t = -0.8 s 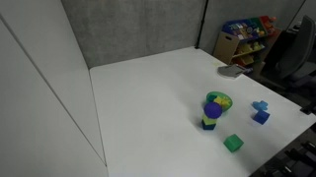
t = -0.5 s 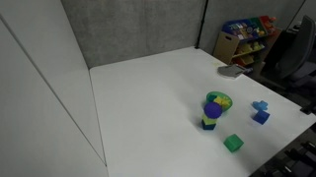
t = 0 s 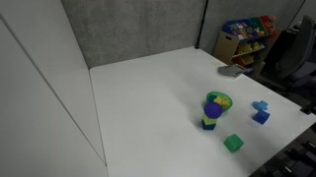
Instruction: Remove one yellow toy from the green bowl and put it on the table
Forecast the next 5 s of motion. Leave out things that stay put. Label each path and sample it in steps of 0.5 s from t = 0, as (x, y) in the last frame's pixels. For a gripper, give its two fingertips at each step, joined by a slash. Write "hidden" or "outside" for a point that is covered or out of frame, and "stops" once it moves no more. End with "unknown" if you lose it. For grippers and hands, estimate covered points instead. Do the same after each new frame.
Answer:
yellow rubber duck: (219, 101) (219, 101) (219, 101) (219, 101) (219, 101) (219, 101) (219, 101) (218, 101) (216, 101) (216, 93) (224, 95)
green bowl: (219, 102) (219, 102) (219, 102) (219, 102) (219, 102) (219, 102) (219, 102) (219, 102) (214, 101) stops
yellow spiky toy: (225, 102) (225, 102) (225, 102) (225, 102) (225, 102) (225, 102) (225, 102) (224, 102) (220, 102) (216, 100) (215, 99)
teal block: (212, 99) (212, 99) (212, 99) (212, 99) (212, 99) (212, 99) (212, 99) (211, 100) (207, 101) stops
gripper: outside (292, 32)/(284, 40) (259, 53)/(250, 57) (242, 71)/(229, 74) (237, 79)/(222, 81) (236, 85)/(222, 87) (229, 94)/(215, 94) (223, 100)/(211, 101) (217, 101)/(213, 101) (216, 92)/(212, 92) (225, 86)/(222, 85)

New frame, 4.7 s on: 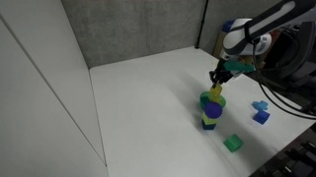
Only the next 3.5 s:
yellow rubber duck: (216, 90) (228, 98) (240, 106) (243, 106) stops
gripper: (217, 88)/(214, 88) (230, 87)/(226, 86) (243, 90)/(236, 89) (247, 87)/(233, 86) (243, 80)/(230, 81) (240, 68)/(227, 72) (247, 64)/(232, 69) (272, 57)/(257, 63)

